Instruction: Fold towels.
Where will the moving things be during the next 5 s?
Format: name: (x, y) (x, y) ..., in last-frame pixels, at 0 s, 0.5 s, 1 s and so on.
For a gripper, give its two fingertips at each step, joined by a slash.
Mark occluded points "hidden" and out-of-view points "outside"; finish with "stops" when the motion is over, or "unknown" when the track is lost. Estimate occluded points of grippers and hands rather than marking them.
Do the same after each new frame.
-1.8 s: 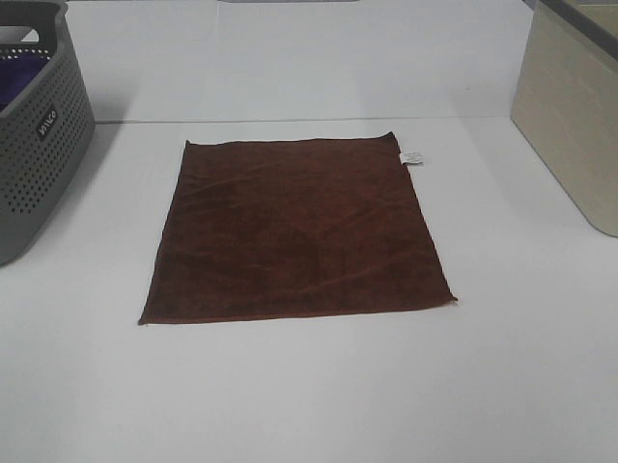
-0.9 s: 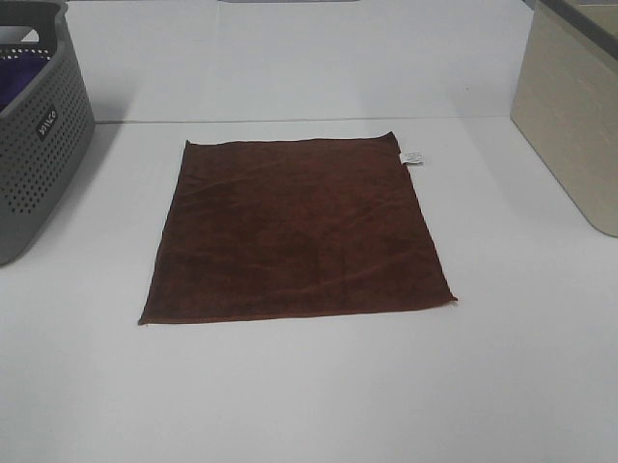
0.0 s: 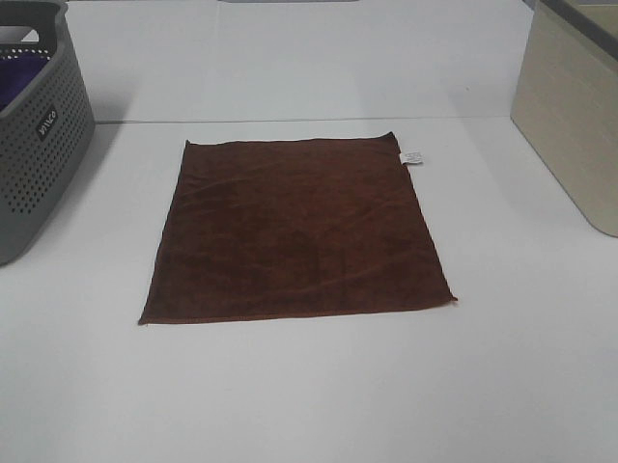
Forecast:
left gripper: outside outside outside outside outside outside outside (62, 268)/(4, 300) (119, 250)/(69, 282) (171, 244)/(128, 274) (203, 249)/(162, 276)
right gripper: outside outside outside outside outside outside (603, 279)/(616, 299) (562, 272)/(612, 291) (509, 232)/(571, 247) (457, 226)/(507, 244) (411, 241)/(452, 267)

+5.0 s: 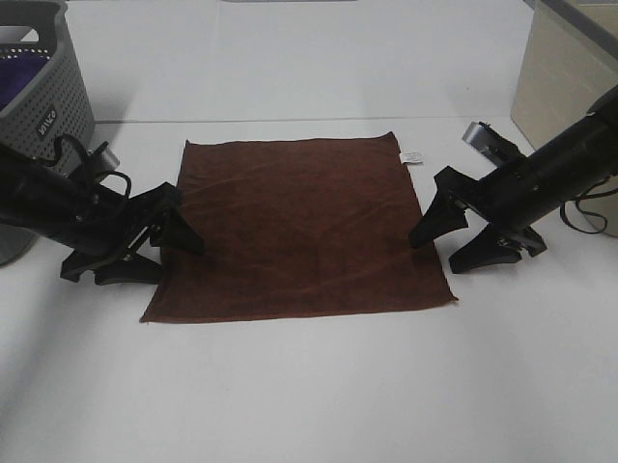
brown towel: (298, 231) (298, 233) (297, 245) (293, 259) (291, 231) (291, 219) (292, 215) (292, 214) (292, 214) (288, 210) (281, 202)
left gripper: (203, 249)/(162, 276) (205, 280)/(196, 286) (184, 304)/(179, 309) (173, 313)/(169, 318) (175, 230)/(170, 236) (193, 195)/(178, 203) (211, 180)/(185, 190) (212, 163)/(162, 183) (200, 177)/(145, 196) (209, 182)/(164, 201) (221, 152)/(193, 164)
right gripper: (411, 241)/(452, 267) (397, 262)/(417, 268) (412, 275)/(420, 279) (415, 286)/(421, 290) (405, 215)/(411, 219) (391, 186)/(405, 193) (377, 174)/(401, 185) (380, 160)/(431, 180) (399, 155)/(456, 173) stops

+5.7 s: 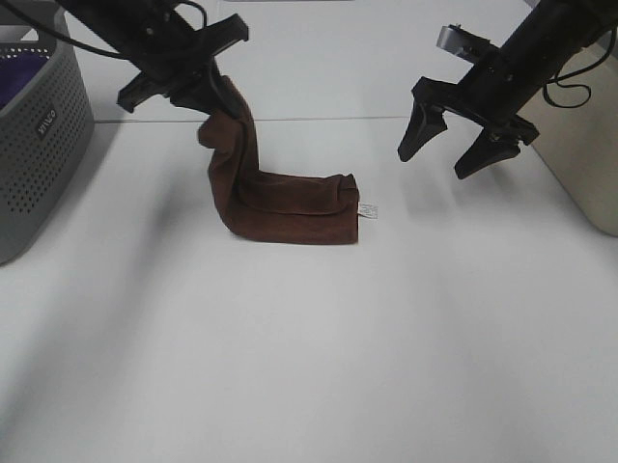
brown towel: (271, 190) (286, 195) (301, 200) (308, 202) stops
left gripper: (238, 112)/(231, 116) (285, 124)/(260, 134) (332, 135)/(289, 152) (322, 138)/(272, 155) (276, 134)/(225, 148) outside outside outside outside outside outside
right gripper: (401, 157)/(458, 176) (396, 154)/(452, 175) (392, 151)/(447, 174) (361, 156)/(410, 184) (313, 166)/(352, 201) (326, 134)/(368, 169) (379, 74)/(433, 103) (433, 14)/(499, 37) (569, 77)/(616, 99) outside outside

